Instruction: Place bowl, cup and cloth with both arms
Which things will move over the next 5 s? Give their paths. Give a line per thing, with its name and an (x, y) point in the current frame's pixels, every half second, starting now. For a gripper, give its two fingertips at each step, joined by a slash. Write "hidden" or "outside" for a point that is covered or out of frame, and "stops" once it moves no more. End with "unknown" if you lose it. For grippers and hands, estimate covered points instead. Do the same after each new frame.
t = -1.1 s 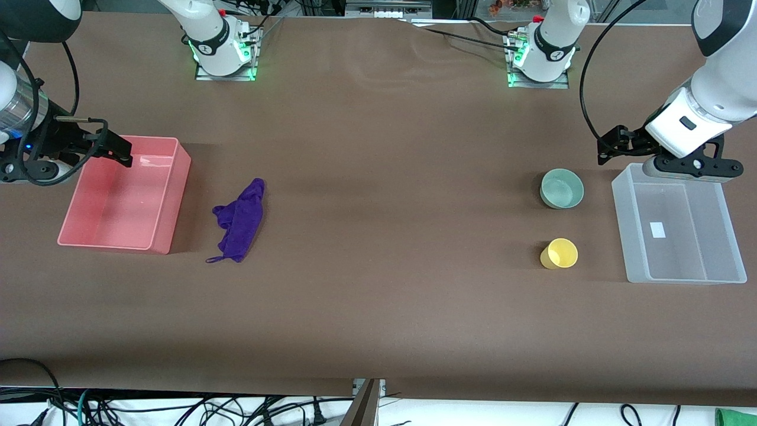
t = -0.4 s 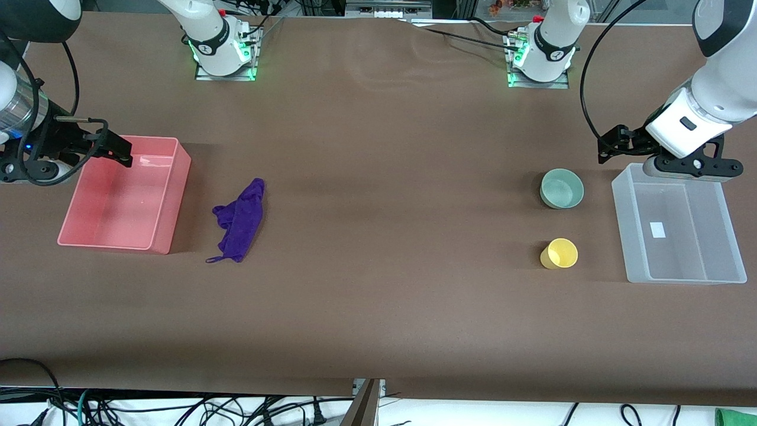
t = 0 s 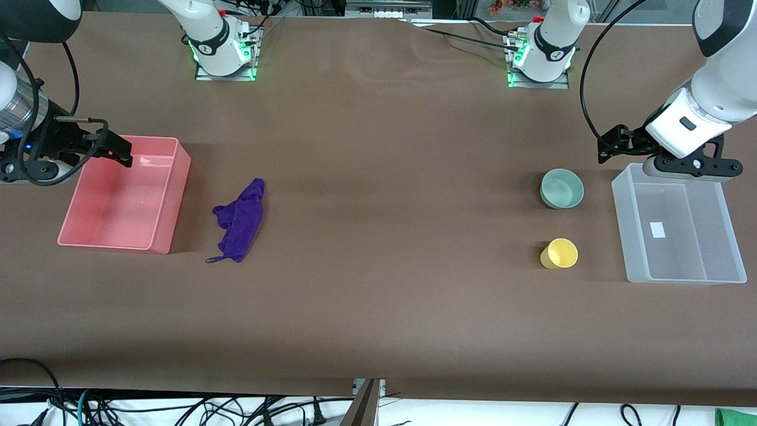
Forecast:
purple cloth: (240, 220) (240, 220) (240, 220) (240, 220) (240, 221) (241, 222) (177, 195) (117, 180) (125, 184) (145, 204) (145, 204)
green bowl: (562, 188) (562, 188) (562, 188) (562, 188) (562, 190) (561, 193) (628, 189) (656, 208) (657, 218) stops
robot's left gripper: (602, 159)/(646, 162) (599, 154)/(643, 157) (601, 166)/(637, 177) (576, 187)/(603, 207) (558, 186)/(578, 207) (567, 203)/(572, 208) (642, 207)/(642, 207) (686, 228)/(687, 228) (676, 231)/(687, 243) (638, 230)/(672, 252) (570, 244)/(598, 251)
robot's right gripper: (79, 162)/(127, 162) (79, 162)/(128, 163) (127, 198)/(168, 198) (210, 227)/(242, 223) (227, 228)/(252, 224) (240, 229)/(243, 229) (178, 210)/(182, 209) (94, 188)/(97, 187) (123, 196)/(126, 195) (108, 198)/(130, 193) (96, 191)/(137, 174)

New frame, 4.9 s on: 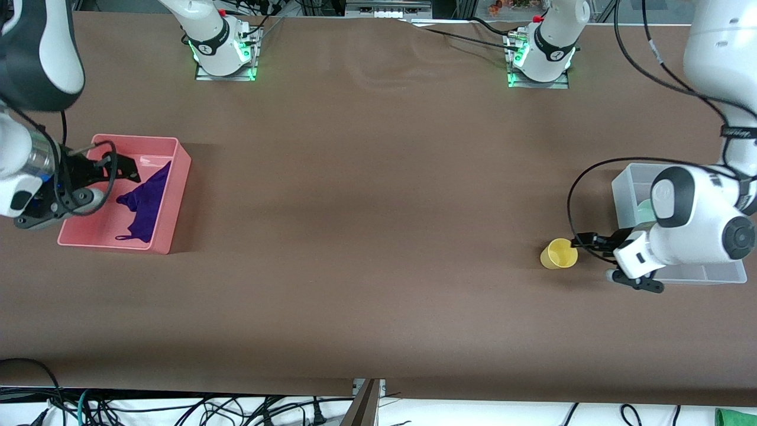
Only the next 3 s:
yellow cup: (559, 253) (559, 253) (588, 244) (659, 212) stops
robot's left gripper: (575, 243)/(604, 251) (561, 254)/(572, 256) (599, 247)/(600, 247) (682, 210)/(683, 210) (674, 213)/(679, 216) (669, 206)/(700, 225) (635, 189)/(681, 203)
robot's right gripper: (96, 195)/(136, 178) (82, 170)/(128, 161) (55, 164)/(102, 158) stops

